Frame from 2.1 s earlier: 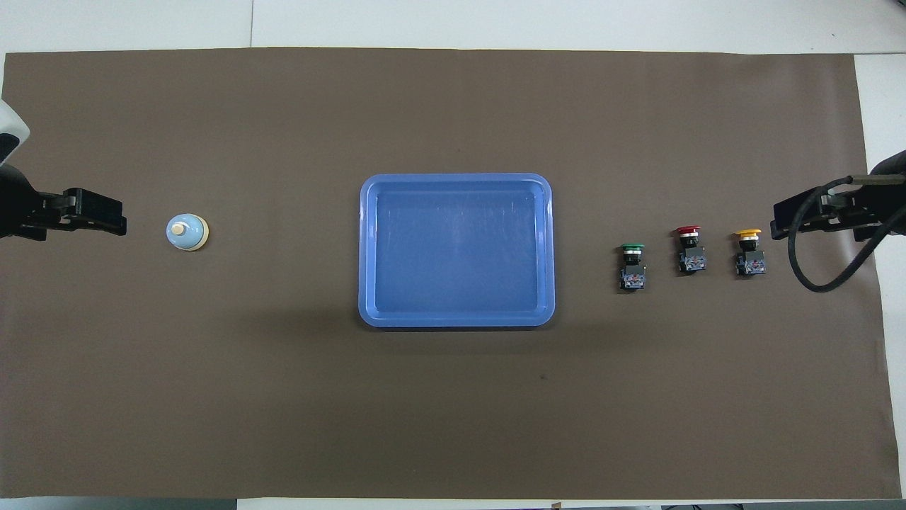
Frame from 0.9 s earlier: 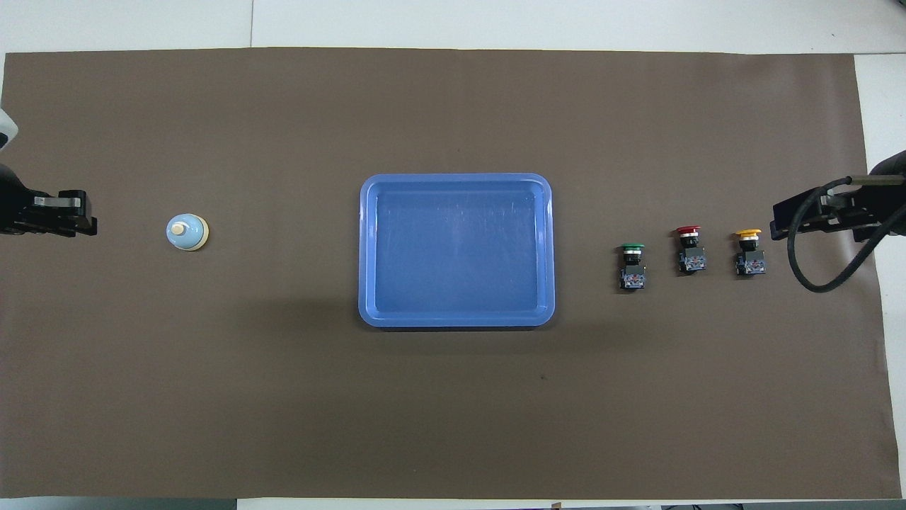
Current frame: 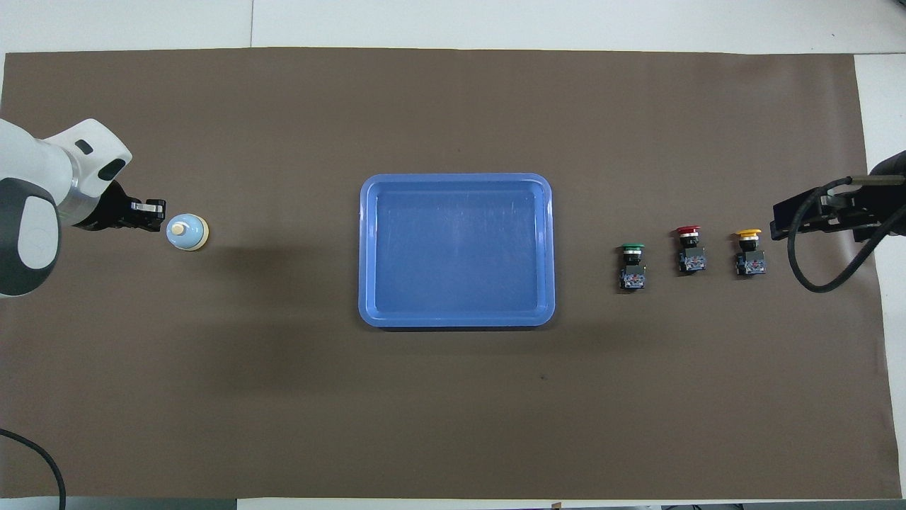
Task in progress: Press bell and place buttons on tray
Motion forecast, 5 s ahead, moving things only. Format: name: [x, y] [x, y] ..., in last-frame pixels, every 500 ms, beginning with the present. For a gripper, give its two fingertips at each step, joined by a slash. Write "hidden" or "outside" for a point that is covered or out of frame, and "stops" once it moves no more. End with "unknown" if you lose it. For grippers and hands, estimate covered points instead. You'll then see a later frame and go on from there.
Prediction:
left gripper: [160, 221]/[160, 227] [174, 218]/[174, 224] [184, 224]/[184, 228] [179, 226]/[178, 232] [127, 239]/[125, 249] [144, 256]/[141, 266] stops

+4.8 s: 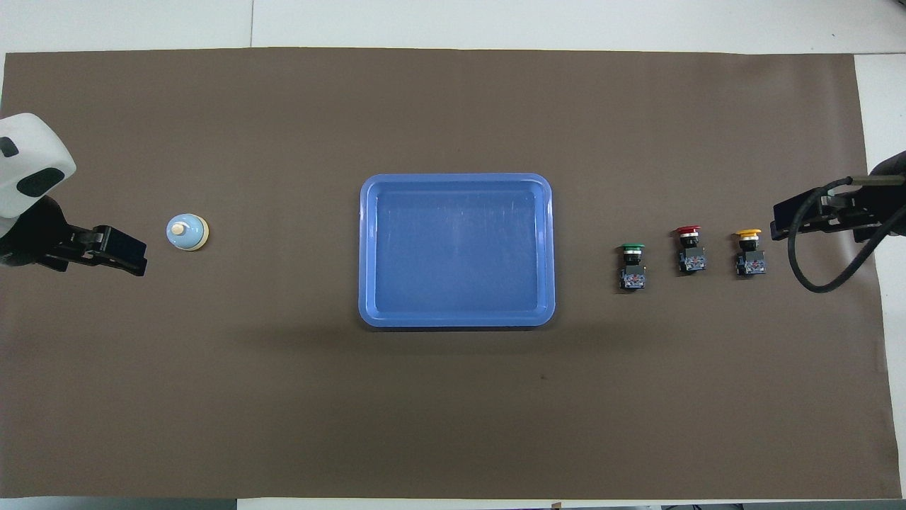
yellow-capped push button: [750, 254] [750, 254] [750, 254] [750, 254] [750, 254] [749, 254] [736, 242] [655, 223] [539, 246] [514, 251] [512, 252]
right gripper: [772, 224]/[773, 237] [789, 205]/[792, 216] [758, 203]/[783, 206] [733, 226]/[774, 226] [728, 243]/[772, 243] [732, 251]/[767, 251] [726, 241]/[745, 241] [645, 221]/[665, 221] [530, 243]/[549, 244] [505, 248]/[524, 249] [511, 233]/[555, 235]

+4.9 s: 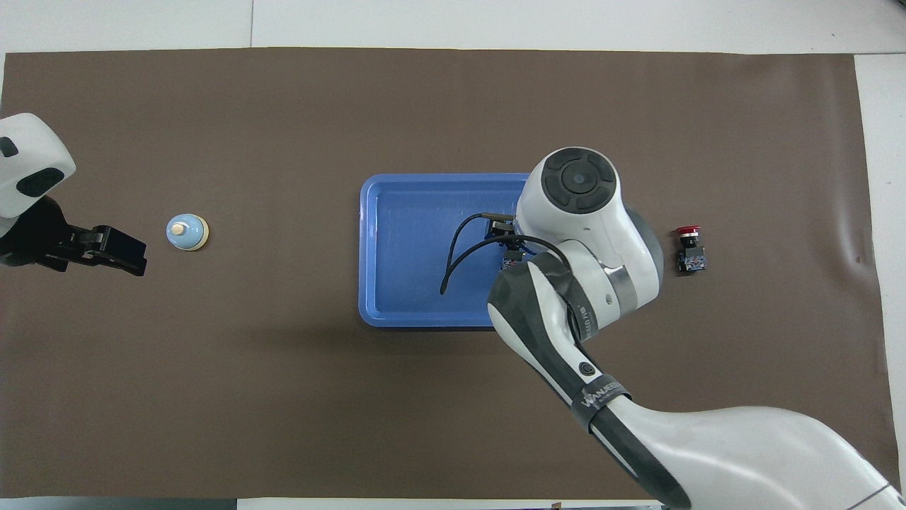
red-capped push button: [691, 249] hidden hidden [691, 249] [692, 249] [681, 235] hidden hidden hidden [449, 245] [449, 245]
right gripper: [493, 235]/[537, 238] [615, 222]/[662, 222] [648, 236]/[692, 236] [673, 247]/[711, 247] [680, 250]/[706, 250] [672, 235]/[691, 235] [557, 227]/[577, 228] [452, 240]/[472, 242] [439, 242]/[480, 246] [545, 221]/[591, 224] [600, 235]/[645, 236]

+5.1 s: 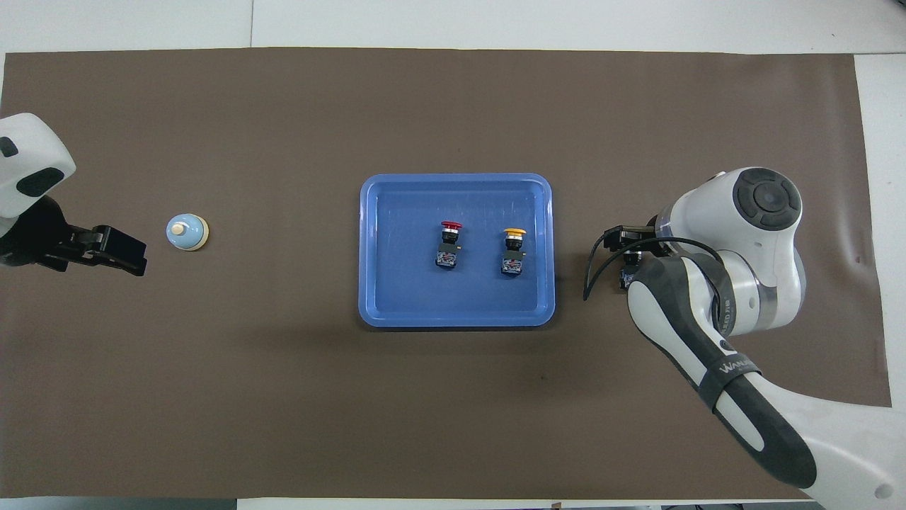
green-capped push button: [633, 266] [633, 266] [634, 261] [579, 241] hidden hidden hidden [396, 255] stops
right gripper: [610, 244]/[654, 244] [612, 263]/[654, 263] [622, 259]/[647, 259] [569, 240]/[589, 240] [425, 240]/[445, 243] [385, 251]/[409, 255] [403, 234]/[445, 242] [525, 205]/[563, 210] [670, 217]/[678, 229] [751, 219]/[753, 232] [762, 228]/[763, 242]

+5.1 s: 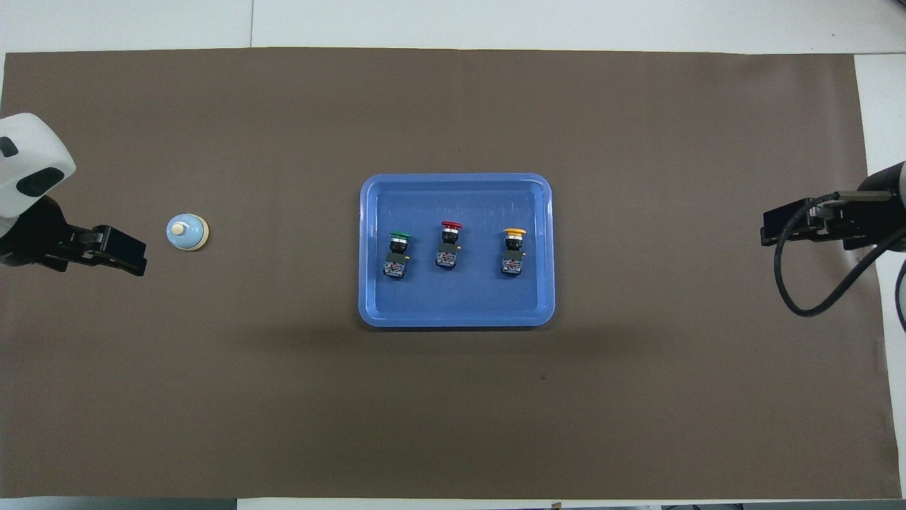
left gripper: [146, 262]/[143, 272] [145, 253]/[143, 265] [132, 242]/[130, 251] [142, 231]/[141, 238] [162, 226]/[161, 232] [180, 221]/[180, 225] [181, 224]/[181, 229] [171, 230]/[169, 237] [170, 252]/[168, 262] [163, 260]/[160, 272] [156, 261]/[153, 271]

